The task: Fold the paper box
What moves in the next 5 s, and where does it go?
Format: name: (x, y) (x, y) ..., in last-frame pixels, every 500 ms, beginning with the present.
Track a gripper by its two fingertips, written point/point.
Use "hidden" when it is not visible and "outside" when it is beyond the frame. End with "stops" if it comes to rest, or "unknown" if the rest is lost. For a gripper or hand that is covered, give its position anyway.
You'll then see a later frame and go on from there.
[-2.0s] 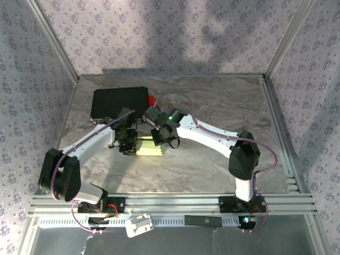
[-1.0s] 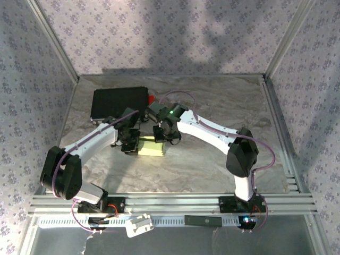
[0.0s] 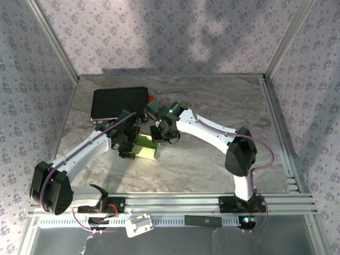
robot's left gripper: (134, 154)/(137, 136) (133, 150)/(136, 138) stops
robot's right gripper: (160, 140)/(160, 140) (158, 141)/(158, 141) (159, 144)/(163, 144) (155, 148)/(157, 148) (152, 146)/(153, 146) (154, 146)/(155, 146) (154, 137)/(160, 135) (160, 140)/(165, 138) (159, 140)/(161, 138) (160, 140)/(160, 139) (159, 140)/(159, 140)

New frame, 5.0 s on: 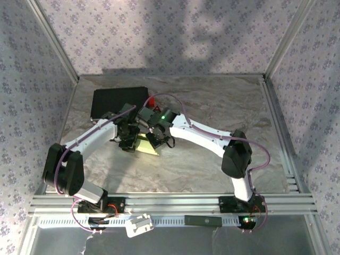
robot's left gripper: (134, 149)/(137, 138) (135, 149)/(137, 139) (136, 148)/(138, 140) (136, 149)/(138, 140) (137, 148)/(139, 140) (138, 148)/(140, 139) (139, 148)/(141, 138) (139, 147)/(141, 138) stops

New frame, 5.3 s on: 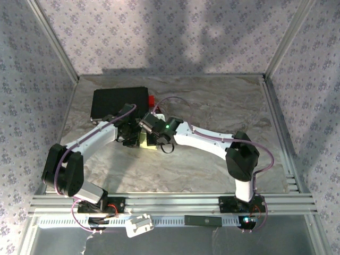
light green paper box: (147, 140) (147, 139) (149, 138) (149, 137) (150, 136) (150, 135) (150, 134) (149, 133) (148, 134) (149, 130) (150, 125)
robot's left gripper: (140, 144)/(141, 135) (139, 144)/(141, 135) (143, 143)/(144, 134) (144, 142)/(145, 134) (145, 140)/(146, 132) (146, 139)/(147, 132) (145, 145)/(148, 129) (125, 139)/(134, 125) (121, 139)/(129, 137) (118, 132)/(130, 124) (127, 126)/(135, 120)
robot's right gripper: (155, 139)/(155, 139) (155, 140)/(155, 140) (146, 148)/(156, 145) (162, 132)/(173, 140) (156, 125)/(160, 140) (156, 128)/(158, 140) (158, 127)/(159, 138) (158, 126)/(159, 136) (158, 128)/(159, 138) (159, 124)/(161, 133) (159, 118)/(161, 127)

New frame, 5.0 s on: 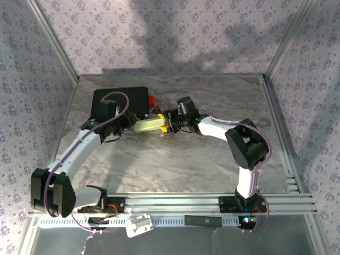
light green paper box: (150, 125) (150, 125) (150, 125) (150, 125) (149, 124) (148, 125) (148, 128) (148, 133) stops
robot's left gripper: (127, 126)/(135, 120) (129, 125)/(134, 120) (132, 128)/(136, 123) (134, 128)/(137, 124) (134, 127)/(135, 126) (133, 129)/(135, 127) (132, 135)/(133, 134) (129, 142)/(135, 135) (147, 145)/(153, 136) (154, 144)/(158, 135) (154, 152)/(160, 141)
robot's right gripper: (159, 118)/(161, 127) (159, 118)/(161, 127) (159, 118)/(161, 127) (159, 118)/(161, 126) (159, 118)/(161, 126) (158, 117)/(160, 125) (160, 116)/(165, 129) (166, 130)/(173, 139) (162, 110)/(166, 113) (160, 120)/(164, 121) (162, 127)/(165, 128)

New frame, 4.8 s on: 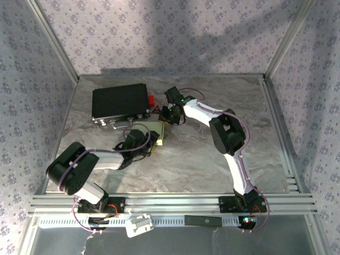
light green paper box: (149, 133) (148, 136) (148, 139) (147, 140) (150, 140) (156, 139) (163, 138) (170, 137) stops
robot's left gripper: (155, 146)/(159, 136) (148, 154)/(155, 143) (150, 155)/(157, 144) (152, 155)/(158, 145) (154, 154)/(160, 146) (164, 153)/(170, 145) (169, 149)/(181, 138) (114, 134)/(130, 125) (85, 146)/(105, 139) (90, 134)/(110, 130) (89, 128)/(108, 123)
robot's right gripper: (161, 121)/(164, 122) (162, 129)/(165, 130) (159, 127)/(162, 128) (156, 130)/(158, 131) (156, 131)/(159, 132) (164, 129)/(167, 130) (188, 122)/(200, 127) (224, 118)/(244, 125) (242, 128)/(262, 138) (233, 122)/(250, 130) (241, 119)/(258, 130)

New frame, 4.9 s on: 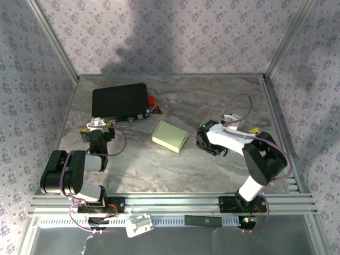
robot's left gripper: (88, 129)/(107, 124) (88, 125)/(107, 121) (91, 125)/(109, 121) stops
robot's right gripper: (238, 119)/(256, 129) (257, 114)/(274, 131) (291, 100)/(302, 120) (257, 102)/(265, 105) (242, 104)/(259, 105) (232, 110)/(256, 115) (215, 103)/(238, 103) (227, 121)/(247, 122) (232, 124)/(250, 126) (232, 120)/(250, 123) (232, 121)/(250, 123)

